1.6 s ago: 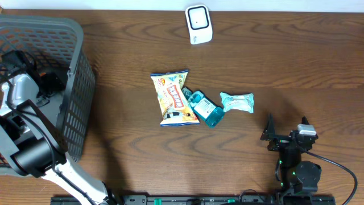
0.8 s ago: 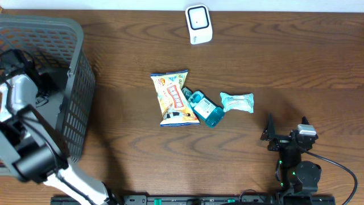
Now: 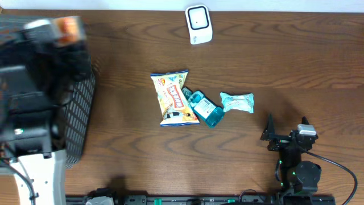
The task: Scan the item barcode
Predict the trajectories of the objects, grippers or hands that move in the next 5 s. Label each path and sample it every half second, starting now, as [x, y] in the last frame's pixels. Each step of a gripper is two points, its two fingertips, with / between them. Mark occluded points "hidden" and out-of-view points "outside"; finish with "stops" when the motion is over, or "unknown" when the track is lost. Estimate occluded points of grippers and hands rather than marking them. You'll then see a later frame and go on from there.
small orange packet: [68, 30] [150, 44] [206, 57] [212, 71] [218, 84] stops
robot's left gripper: [80, 42]/[92, 41] [175, 51]/[185, 54] [207, 66]/[215, 69] [215, 81]/[230, 88] [188, 42]/[217, 56] outside outside/[35, 1] outside/[13, 91] outside/[55, 130] outside/[61, 178] outside/[65, 181]

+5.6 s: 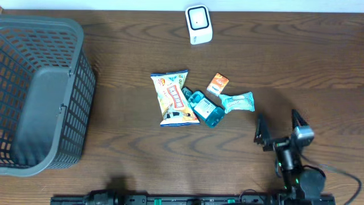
small orange packet: [218, 84] [218, 84] [218, 84] [218, 84] [218, 84] [218, 84] [214, 86] [201, 98] [198, 118] stops
robot's left gripper: outside outside outside outside outside outside outside outside outside/[128, 200] [50, 121]/[109, 129] [54, 110]/[105, 125]
robot's right gripper: [258, 115]/[289, 108] [255, 116]/[285, 100] [245, 77]/[269, 66] [192, 94]/[212, 79] [212, 90]/[231, 78] [212, 95]/[225, 85] [214, 92]/[214, 92] [204, 113]/[204, 113] [204, 126]/[204, 126] stops

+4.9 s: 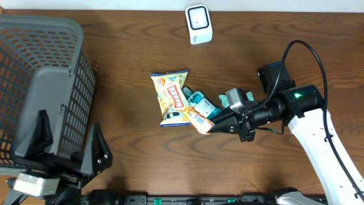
small orange packet: [198, 120] [198, 119] [198, 119] [198, 118] [208, 96] [214, 84] [189, 54] [194, 16] [195, 20] [265, 61] [335, 102]
robot's left gripper: [52, 107]/[105, 120] [41, 127]/[92, 137] [85, 104]/[123, 115] [108, 107]/[138, 115] [115, 117]/[142, 122] stops
robot's right gripper: [205, 128]/[205, 128] [204, 127]/[204, 127] [205, 127]/[205, 127] [206, 125]/[206, 125] [205, 110]/[205, 110] [221, 93]/[221, 93] [194, 45]/[194, 45] [199, 12]/[199, 12] [198, 17]/[198, 17] [253, 20]/[253, 20] [361, 66]/[361, 66]

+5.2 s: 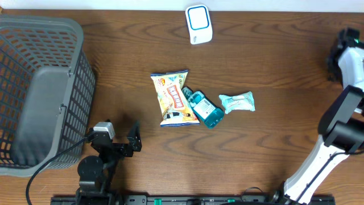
robot's right gripper: outside outside [336, 56]/[336, 56] [241, 83]/[241, 83] [238, 105]/[238, 105] [240, 98]/[240, 98] [241, 108]/[241, 108] [238, 110]/[240, 111] [243, 114]/[244, 115] [234, 95]/[249, 117] [241, 93]/[250, 112]

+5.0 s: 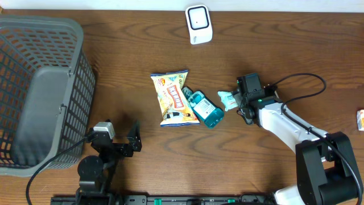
light teal wipes packet: [234, 100] [233, 100] [234, 103] [235, 105] [235, 107] [237, 106] [246, 94] [244, 91] [219, 82] [205, 44] [197, 31]
robot's right gripper: [241, 93]/[250, 112] [242, 91]/[246, 102] [240, 106]/[240, 106] [228, 102]/[228, 102] [228, 100]/[228, 100] [229, 109]/[229, 110] [240, 105]/[240, 105] [242, 93]/[242, 93] [210, 79]/[210, 79] [211, 31]/[211, 31] [202, 22]/[202, 22]

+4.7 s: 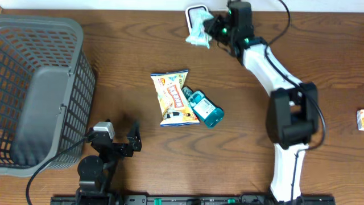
light teal wipes packet: [200, 29] [205, 31] [259, 39] [340, 78] [354, 104] [357, 109] stops
yellow snack bag: [174, 99] [174, 99] [174, 99] [174, 99] [174, 99] [174, 99] [174, 99] [173, 99] [172, 103] [180, 106] [180, 106]
robot's right gripper: [205, 20]/[205, 20] [201, 24]/[201, 24] [287, 21]/[288, 21] [357, 79]/[357, 79] outside [307, 17]/[331, 37] [181, 74]/[202, 71] [173, 97]/[186, 93] [179, 106]/[179, 106] [221, 72]/[229, 75] [155, 100]/[179, 95]

